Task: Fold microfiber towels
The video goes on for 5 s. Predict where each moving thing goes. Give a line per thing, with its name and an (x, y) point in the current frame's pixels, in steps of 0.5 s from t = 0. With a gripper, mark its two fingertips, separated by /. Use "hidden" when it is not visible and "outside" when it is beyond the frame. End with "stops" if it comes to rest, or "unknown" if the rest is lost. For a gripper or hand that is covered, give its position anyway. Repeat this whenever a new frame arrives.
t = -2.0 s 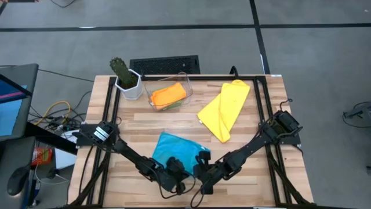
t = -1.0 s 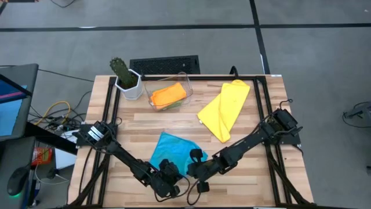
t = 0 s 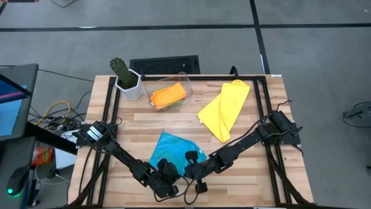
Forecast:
robot's left gripper: (179, 177)/(179, 177) (178, 177)/(178, 177) (178, 177)/(178, 177) (175, 176)/(175, 176) (178, 175)/(178, 175) (176, 172)/(176, 172) stops
robot's right gripper: (184, 176)/(184, 176) (183, 176)/(183, 175) (180, 175)/(180, 173) (178, 170)/(178, 163) (180, 164)/(179, 158) (208, 163)/(207, 156) (206, 163)/(206, 157) (207, 157)/(207, 157) (198, 151)/(198, 151) (207, 156)/(207, 151) (208, 154)/(209, 146)

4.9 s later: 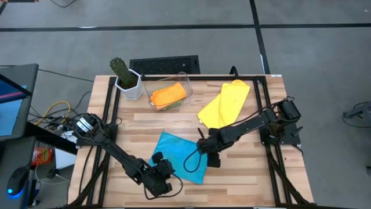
blue microfiber towel: (180, 157) (180, 157) (181, 156) (183, 155) (183, 152) (180, 154) (178, 153) (175, 153) (173, 153) (171, 154) (170, 154)
robot's left gripper: (175, 170)/(175, 170) (174, 171)/(174, 171) (175, 168)/(175, 168) (179, 164)/(179, 164) (188, 172)/(188, 172) (182, 174)/(182, 174) (182, 175)/(182, 175) (181, 175)/(181, 175) (181, 175)/(181, 175) (180, 175)/(180, 175) (174, 170)/(174, 170)
robot's right gripper: (210, 155)/(210, 147) (210, 156)/(211, 148) (212, 150)/(212, 149) (206, 149)/(206, 148) (201, 143)/(201, 142) (200, 147)/(200, 147) (190, 144)/(190, 144) (185, 141)/(185, 140) (181, 142)/(182, 140) (182, 139)/(184, 135) (183, 156)/(184, 151)

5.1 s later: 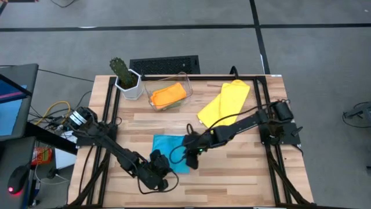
robot's left gripper: (172, 170)/(172, 170) (177, 157)/(177, 157) (173, 151)/(173, 151) (172, 148)/(172, 148) (173, 146)/(173, 146) (174, 145)/(174, 145) (174, 140)/(174, 140) stops
robot's right gripper: (183, 158)/(184, 153) (187, 169)/(187, 165) (186, 171)/(187, 167) (184, 169)/(185, 166) (183, 170)/(185, 167) (183, 170)/(184, 167) (183, 171)/(184, 167) (183, 171)/(184, 168) (183, 171)/(184, 168) (183, 173)/(184, 170) (181, 174)/(182, 171)

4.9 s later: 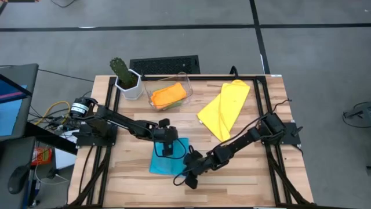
robot's left gripper: (176, 139)/(176, 139) (171, 140)/(171, 140) (170, 138)/(170, 138) (166, 140)/(167, 146) (165, 143)/(167, 149) (166, 139)/(168, 144) (168, 141)/(168, 142) (170, 137)/(170, 137) (159, 136)/(159, 136) (161, 143)/(161, 143) (162, 143)/(162, 143)
robot's right gripper: (182, 175)/(183, 171) (181, 172)/(182, 169) (182, 171)/(183, 167) (180, 172)/(180, 169) (177, 172)/(178, 168) (179, 171)/(179, 167) (179, 171)/(180, 167) (179, 171)/(180, 167) (171, 154)/(172, 150) (166, 145)/(167, 141) (166, 142)/(167, 136)

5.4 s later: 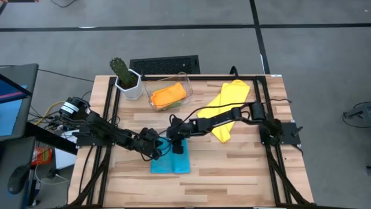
robot's right gripper: (168, 142)/(168, 137) (170, 145)/(170, 141) (171, 142)/(171, 141) (174, 142)/(174, 138) (173, 141)/(174, 134) (184, 146)/(186, 141) (180, 165)/(180, 164) (177, 166)/(177, 165) stops

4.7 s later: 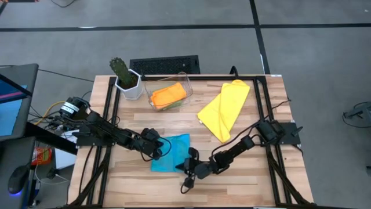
robot's left gripper: (163, 144)/(163, 144) (163, 144)/(163, 144) (163, 144)/(163, 144) (163, 144)/(163, 144) (163, 144)/(163, 144) (163, 144)/(163, 144) (164, 145)/(164, 145) (165, 140)/(165, 140) (166, 140)/(166, 140) (165, 141)/(165, 141) (166, 135)/(166, 136)
robot's right gripper: (176, 168)/(176, 167) (177, 167)/(177, 167) (172, 169)/(172, 168) (174, 169)/(174, 168) (175, 142)/(175, 142) (177, 139)/(177, 139) (173, 144)/(173, 144) (177, 163)/(177, 162) (173, 163)/(173, 162) (173, 168)/(173, 167) (174, 169)/(174, 168)

